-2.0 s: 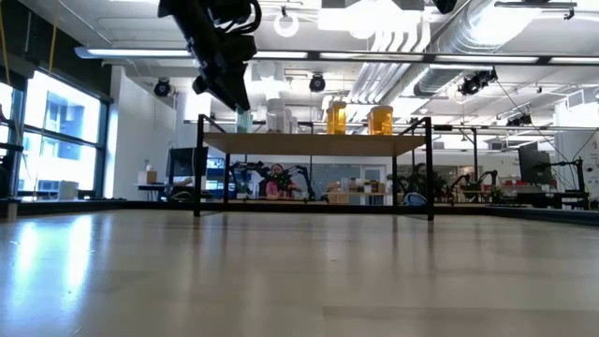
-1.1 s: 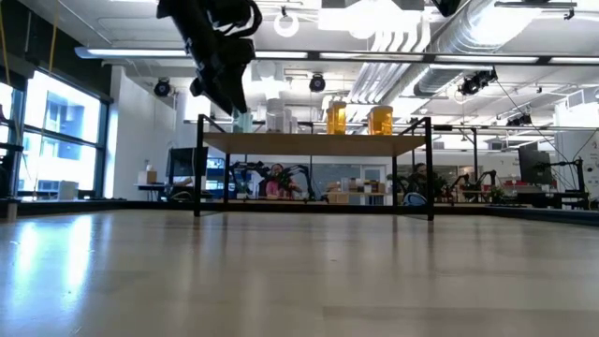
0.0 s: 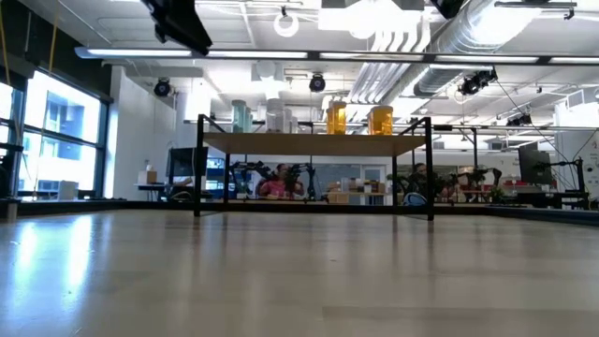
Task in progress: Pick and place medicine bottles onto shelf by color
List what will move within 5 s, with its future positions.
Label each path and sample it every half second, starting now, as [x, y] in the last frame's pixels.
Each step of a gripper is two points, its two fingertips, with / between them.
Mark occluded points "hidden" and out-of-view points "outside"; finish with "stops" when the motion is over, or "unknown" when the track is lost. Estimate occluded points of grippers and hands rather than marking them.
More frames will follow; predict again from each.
robot's left gripper: [205, 51]/[209, 45] [205, 63]/[210, 57] [222, 69]/[222, 61] [221, 69]/[220, 59] [224, 58]/[219, 46] [225, 53]/[217, 39] [226, 20]/outside outside outside outside outside
robot's right gripper: outside outside/[407, 12] outside/[364, 8] outside/[322, 15] outside/[294, 21] outside/[296, 18] outside/[302, 3] outside outside/[304, 9] outside/[306, 14] outside/[307, 15]

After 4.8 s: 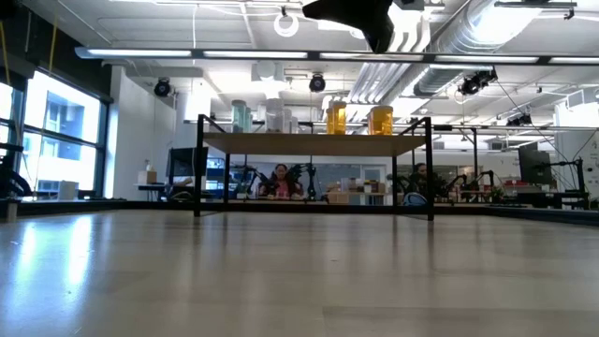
amber medicine bottle: hidden hidden hidden hidden hidden hidden hidden hidden hidden [173, 88] [242, 56]
robot's left gripper: outside outside outside outside outside outside outside outside [68, 127]/[17, 111] [201, 99]/[183, 85] [256, 67]/[242, 53]
robot's right gripper: outside/[306, 12] outside/[307, 16] outside/[307, 16] outside/[308, 18] outside/[308, 18] outside/[308, 18] outside/[308, 17] outside outside outside outside

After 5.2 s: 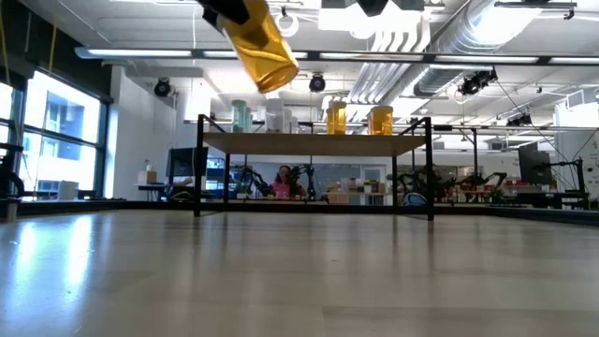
amber medicine bottle: [259, 43] [273, 33] [288, 22] [298, 18] [302, 18] [304, 19] [304, 19] [313, 7] [350, 0] [394, 16] [402, 82]
robot's left gripper: [270, 54]/[255, 39] [289, 36]/[278, 19] [297, 26]/[288, 5] [303, 31]/[296, 15] [307, 27]/[301, 9] [311, 25]/[305, 5] [286, 25]/[277, 2] outside [232, 53]/[222, 39] [233, 88]/[228, 81] [238, 91]/[233, 83]
robot's right gripper: outside outside/[303, 21] outside/[298, 30] outside/[304, 41] [308, 10]/[307, 43] [308, 11]/[307, 43] [306, 16]/[306, 46] [308, 2]/[312, 30] outside [387, 23]/[399, 31] [392, 83]/[406, 91]

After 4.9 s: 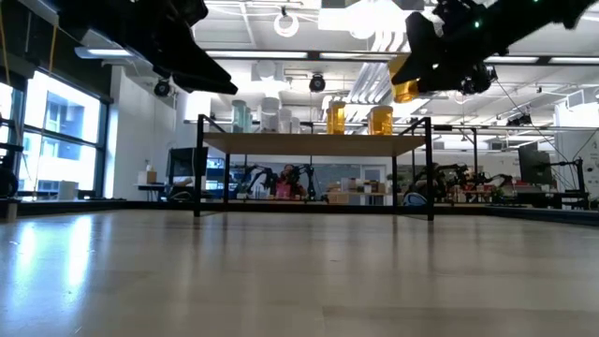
amber medicine bottle: [404, 79] [392, 94] [382, 105] [381, 110] [383, 113] stops
robot's left gripper: [238, 91]/[234, 84] [238, 92]/[233, 83] [239, 91]/[232, 85] [239, 92]/[232, 87] [239, 92]/[231, 88] [239, 92]/[232, 88] [239, 92]/[232, 88] [237, 94]/[231, 89] [237, 94]/[230, 89] [232, 88]/[225, 83] [214, 86]/[212, 81]
robot's right gripper: [393, 81]/[407, 88] [382, 96]/[398, 102] [370, 118]/[387, 122] [372, 119]/[390, 122] [376, 125]/[394, 127] [373, 128]/[394, 130] [371, 122]/[393, 125] [374, 112]/[396, 116] [378, 100]/[401, 104] [383, 70]/[404, 78] [354, 17]/[370, 27]

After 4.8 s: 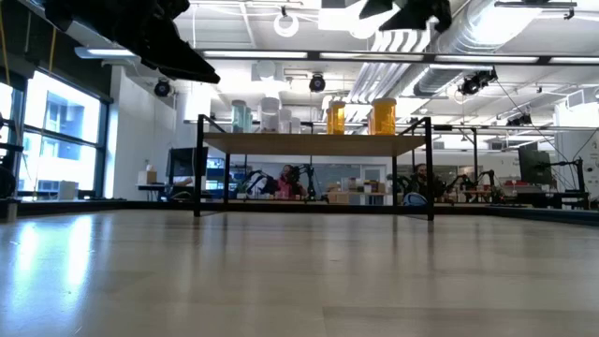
robot's left gripper: [220, 80]/[217, 75] [211, 92]/[209, 89] [211, 92]/[209, 88] [211, 92]/[209, 88] [211, 92]/[209, 88] [211, 92]/[209, 88] [210, 93]/[208, 89] [215, 87]/[211, 80] [214, 93]/[211, 88] [203, 100]/[204, 102] [201, 102]/[203, 103]
robot's right gripper: [361, 21]/[379, 31] [341, 28]/[354, 43] [328, 27]/[340, 45] [326, 73]/[341, 85] [328, 91]/[345, 102] [330, 99]/[347, 109] [328, 101]/[346, 111] [328, 101]/[345, 111] [328, 75]/[345, 84] [294, 31]/[308, 45] [253, 48]/[265, 59]

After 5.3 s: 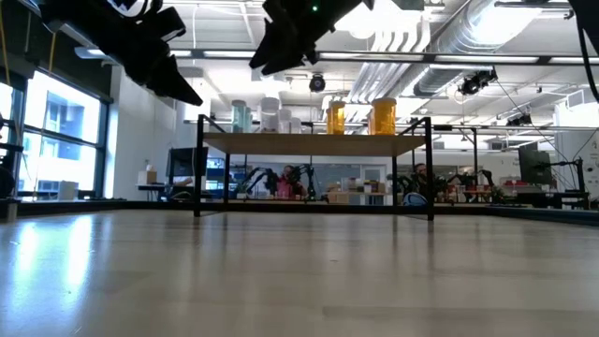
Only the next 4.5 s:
large clear medicine bottle: [270, 116] [270, 116] [273, 117] [278, 118] stops
robot's right gripper: [254, 66]/[265, 72] [251, 87]/[261, 90] [262, 99]/[272, 98] [273, 104]/[284, 101] [271, 92]/[283, 89] [294, 88]/[307, 84] [307, 106]/[320, 104] [305, 123]/[319, 120] [305, 124]/[319, 121] [298, 122]/[311, 121]

